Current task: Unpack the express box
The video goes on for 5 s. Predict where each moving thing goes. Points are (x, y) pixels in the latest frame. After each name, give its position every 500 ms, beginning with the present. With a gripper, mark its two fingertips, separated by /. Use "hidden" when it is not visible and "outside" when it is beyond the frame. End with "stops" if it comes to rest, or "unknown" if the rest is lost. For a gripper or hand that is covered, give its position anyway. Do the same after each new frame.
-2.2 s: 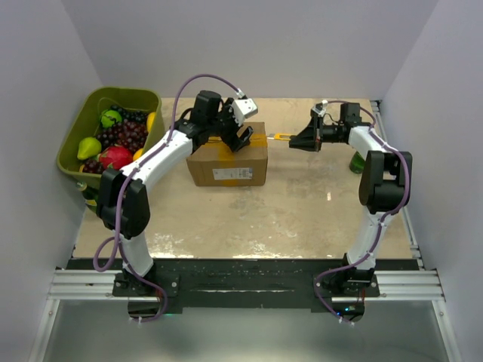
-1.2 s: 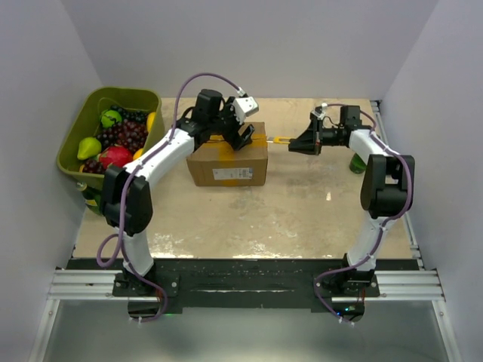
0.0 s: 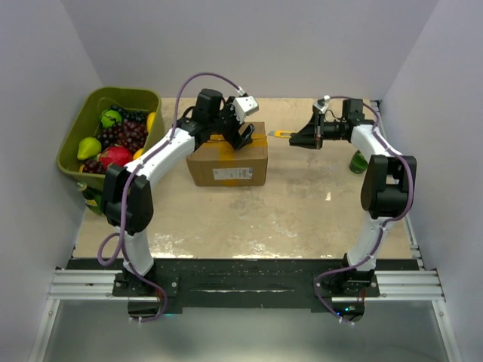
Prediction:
yellow utility knife: (289, 135) (289, 137) (288, 139) (288, 142) (287, 144) (287, 148) (290, 146) (298, 136) (286, 131) (267, 136) (268, 134)
robot's left gripper: (241, 123)/(252, 141) (241, 123)/(252, 141) (241, 123)/(252, 141) (241, 123)/(253, 141) (242, 122)/(254, 139) (242, 121)/(254, 139) (243, 121)/(254, 138) (245, 118)/(255, 135) (243, 101)/(254, 123) (258, 108)/(263, 130) (264, 126)/(266, 137)
robot's right gripper: (290, 141)/(290, 143) (289, 143)/(289, 145) (288, 145)/(288, 147) (288, 149)/(288, 151) (286, 152)/(286, 154) (285, 154)/(285, 157) (284, 162)/(284, 164) (296, 144)/(296, 147) (296, 128)/(297, 127) (281, 144)/(281, 142) (278, 144)/(278, 141)

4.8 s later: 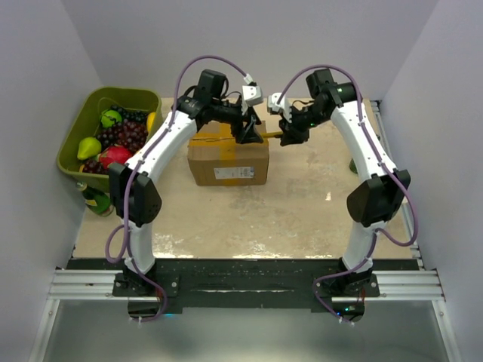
yellow utility knife: (268, 136) (268, 130) (266, 126) (258, 105) (264, 109) (265, 109) (265, 108) (266, 108) (267, 108) (271, 107) (285, 103)
robot's left gripper: (261, 123)/(264, 140) (267, 131)/(267, 135) (265, 134)/(265, 135) (256, 113)/(256, 114) (263, 118)/(263, 118) (263, 117)/(263, 117) (263, 116)/(263, 116) (264, 116)/(264, 117) (265, 117)/(265, 118) (257, 110)/(262, 121) (180, 104)/(187, 109)
robot's right gripper: (281, 143)/(281, 141) (277, 139)/(278, 137) (272, 131)/(279, 115) (275, 101)/(279, 98) (266, 101)/(268, 96) (266, 104)/(267, 101) (264, 109)/(265, 107) (262, 110)/(263, 108) (262, 109)/(262, 109) (265, 109)/(265, 108) (285, 95)/(286, 94)

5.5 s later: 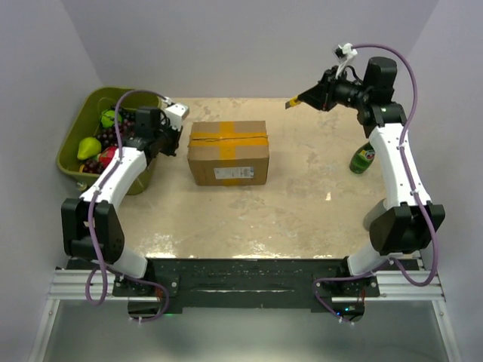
cardboard box with yellow tape: (229, 153) (259, 160) (264, 161) (265, 161) (261, 159) (248, 159) (244, 159) stops
yellow utility knife: (303, 97) (315, 94) (332, 115) (315, 142) (290, 129) hidden (308, 110) (295, 149) (288, 143) (317, 113) (301, 117)
robot's left gripper: (178, 146)/(178, 146) (235, 184)/(236, 185) (228, 115)/(235, 127) (224, 146)/(235, 150) (229, 169)/(238, 172) (234, 174)/(240, 179) (208, 108)/(218, 117) (195, 121)/(208, 125) (189, 151)/(202, 155) (170, 118)/(188, 129) (237, 137)/(245, 156)
robot's right gripper: (300, 96)/(302, 94) (312, 89)/(314, 89) (329, 111)/(332, 111) (314, 147)/(317, 146) (288, 133)/(291, 132) (247, 121)/(249, 119) (284, 105)/(287, 103) (295, 166)/(298, 165) (280, 136)/(283, 135) (322, 105)/(325, 105) (298, 116)/(299, 116)

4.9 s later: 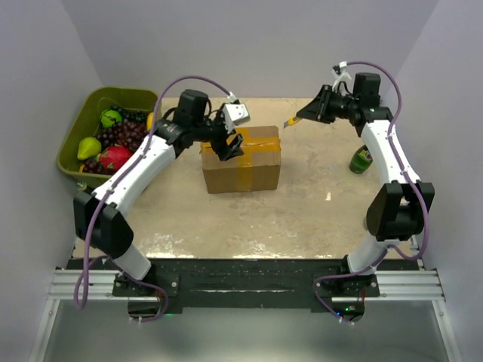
yellow utility knife: (301, 116) (299, 120) (298, 124) (298, 125) (297, 125) (297, 126) (299, 128) (300, 128) (293, 114) (296, 121) (295, 121)
robot's left gripper: (235, 133)/(243, 152) (240, 146)/(245, 163) (240, 146)/(246, 163) (240, 146)/(246, 163) (240, 146)/(246, 163) (241, 147)/(247, 163) (242, 146)/(248, 162) (243, 143)/(250, 157) (236, 139)/(247, 159) (244, 142)/(250, 166) (243, 141)/(250, 164)
robot's right gripper: (299, 114)/(300, 114) (297, 119)/(298, 120) (295, 123)/(297, 124) (294, 124)/(296, 124) (294, 124)/(295, 125) (293, 125)/(295, 126) (294, 128)/(296, 129) (296, 127)/(298, 128) (290, 112)/(291, 113) (297, 118)/(298, 120) (293, 116)/(295, 117)

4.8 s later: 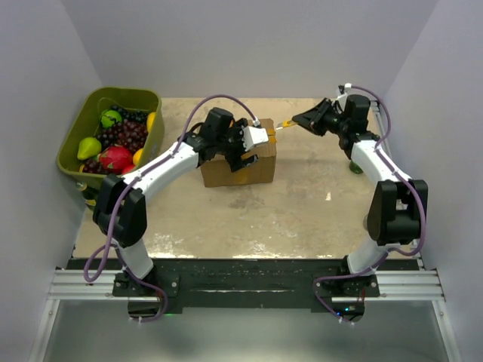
cardboard box with yellow tape: (238, 153) (238, 153) (238, 153) (238, 153) (238, 153) (238, 152) (239, 152) (242, 150) (233, 144) (232, 152) (229, 155)
yellow utility knife: (295, 121) (295, 121) (295, 122) (294, 123) (294, 124) (294, 129) (295, 131) (300, 142) (318, 124) (306, 160) (295, 172)
robot's left gripper: (243, 141)/(250, 164) (243, 142)/(251, 165) (243, 142)/(251, 164) (244, 142)/(252, 164) (244, 143)/(253, 164) (244, 143)/(253, 163) (244, 144)/(254, 163) (247, 143)/(257, 161) (239, 136)/(252, 153) (240, 142)/(247, 165) (238, 139)/(246, 162)
robot's right gripper: (294, 119)/(295, 120) (294, 117)/(295, 119) (292, 119)/(293, 121) (291, 121)/(292, 123) (291, 123)/(292, 125) (291, 128)/(292, 129) (291, 131)/(293, 132) (297, 143)/(299, 144) (315, 125)/(317, 125) (302, 162)/(304, 161) (289, 171)/(298, 172)

